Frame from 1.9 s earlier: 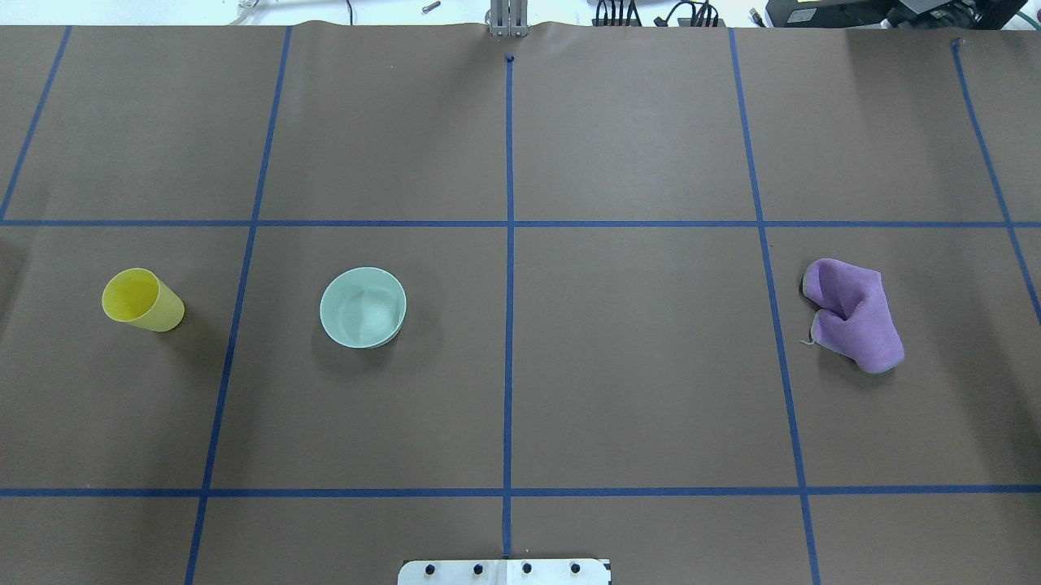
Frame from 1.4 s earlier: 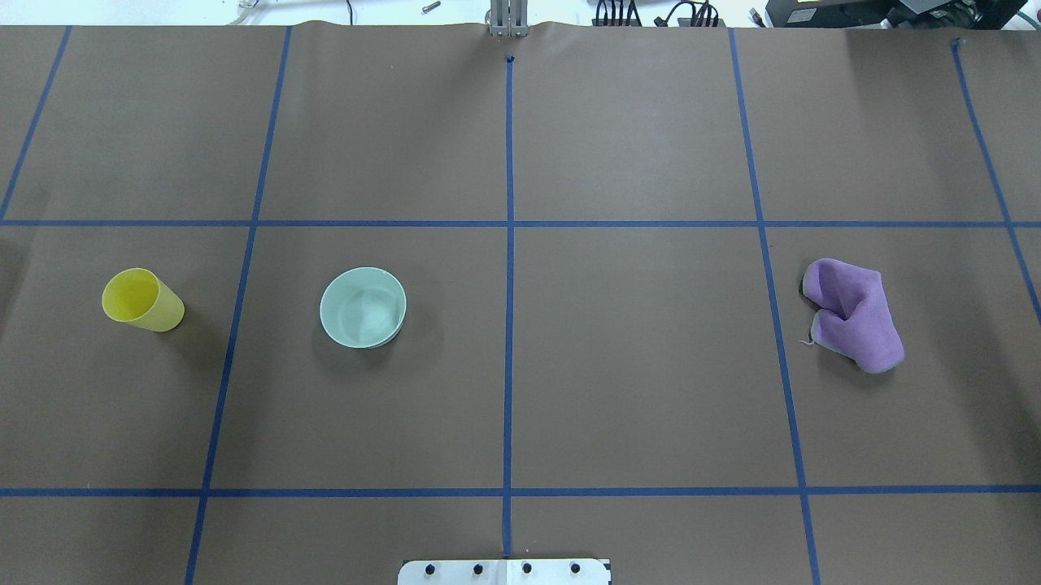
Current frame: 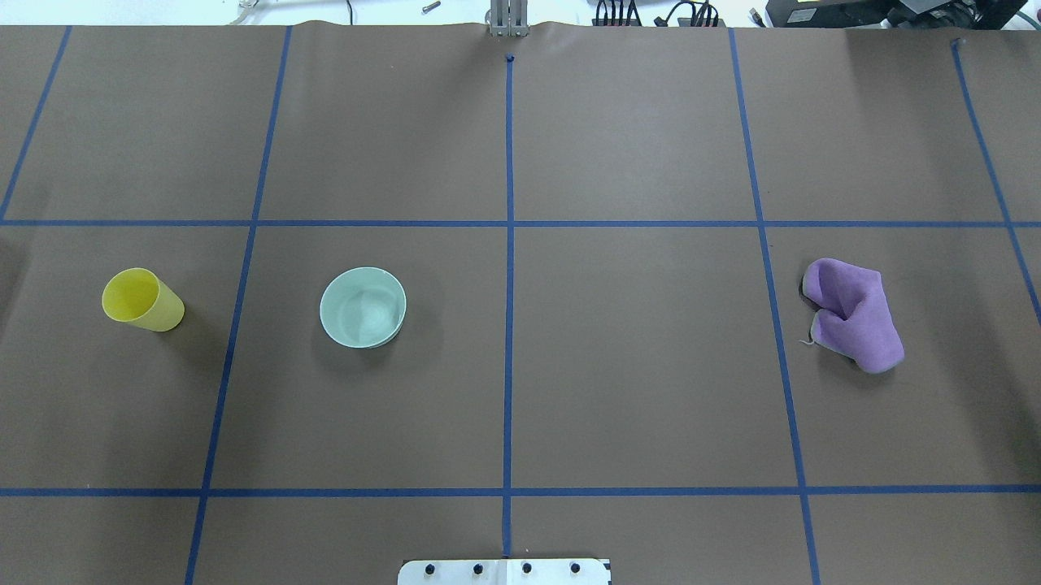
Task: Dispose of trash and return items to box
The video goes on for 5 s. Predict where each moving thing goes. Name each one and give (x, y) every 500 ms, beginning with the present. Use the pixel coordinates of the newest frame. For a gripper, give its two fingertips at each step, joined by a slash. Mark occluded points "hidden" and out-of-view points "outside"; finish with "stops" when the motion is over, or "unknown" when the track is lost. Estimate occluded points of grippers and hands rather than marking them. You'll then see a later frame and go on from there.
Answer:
yellow cup: (143, 301) (143, 301) (143, 301) (143, 301) (143, 301) (143, 301) (103, 273) (28, 232) hidden hidden hidden
robot's left gripper: outside outside (29, 264)/(96, 263) (60, 280)/(124, 278) (80, 292)/(138, 291) (112, 296)/(127, 295) (103, 285)/(105, 284) outside outside outside outside
robot's right gripper: outside outside outside outside outside outside outside outside (1027, 269)/outside (992, 267)/outside (986, 266)/outside

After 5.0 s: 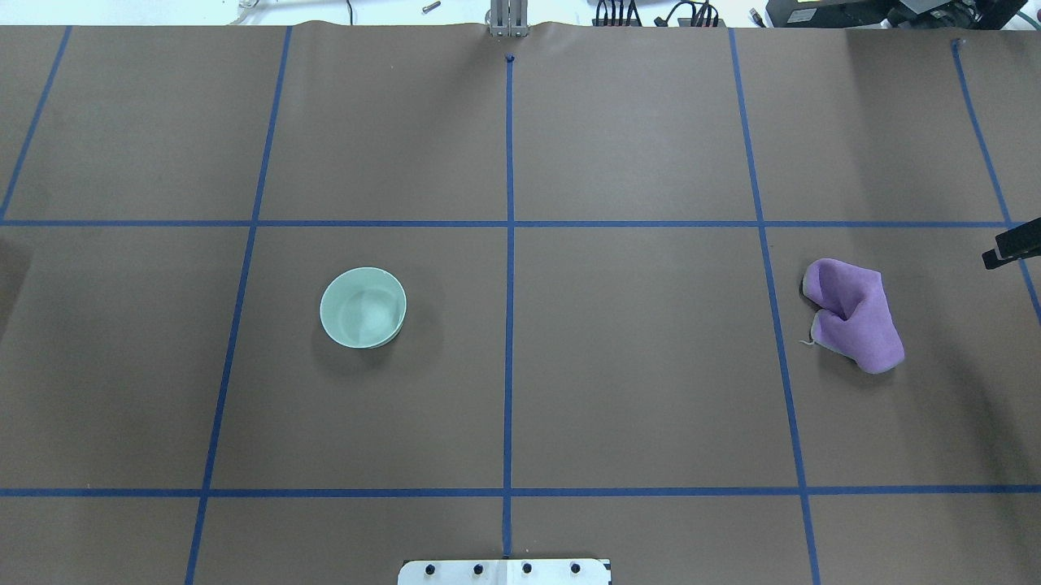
purple cloth: (854, 314) (854, 314) (854, 314) (854, 314) (854, 314) (854, 314) (854, 314) (854, 314) (852, 315) (907, 286) (967, 255)
robot's left gripper: outside outside outside outside outside outside outside outside/(59, 224) (110, 271)/(173, 246) (218, 308)/(277, 282) (280, 328)/(337, 306)
robot's right gripper: (986, 266)/outside (986, 266)/outside (985, 266)/outside (985, 266)/outside (985, 264)/outside (968, 271)/(1028, 272) (895, 278)/(953, 286) (833, 294)/(890, 304) (840, 307)/(878, 313) (881, 296)/(883, 296) (1003, 244)/(1005, 244)

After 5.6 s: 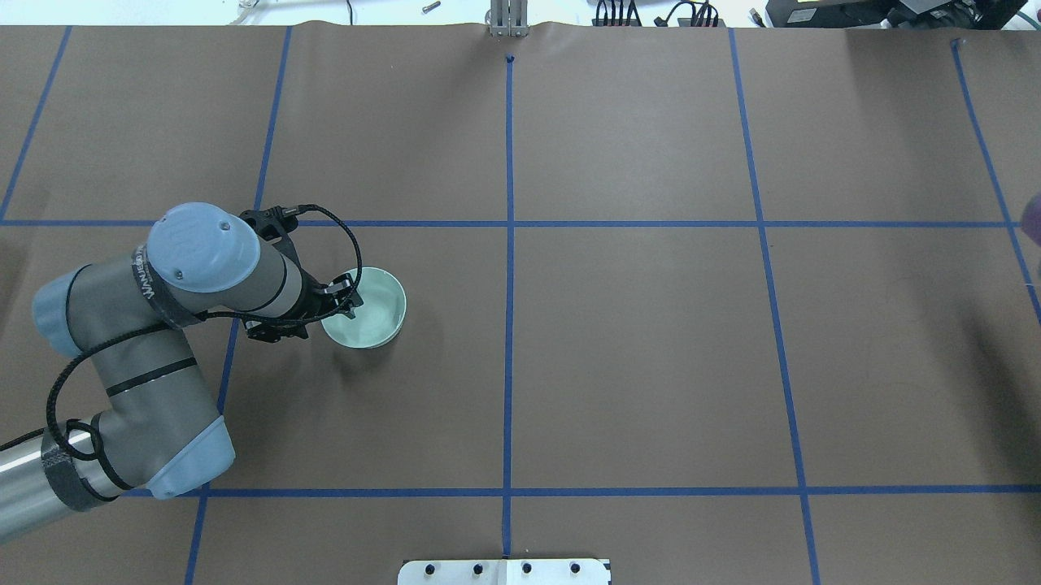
mint green bowl: (363, 307) (368, 306) (373, 291) (314, 255) (192, 204) hidden hidden hidden hidden hidden hidden
robot's left gripper: (305, 331)/(351, 313) (330, 325)/(338, 322) (340, 309)/(342, 309) (298, 254)/(299, 253) (79, 207)/(80, 207) outside outside outside outside outside outside

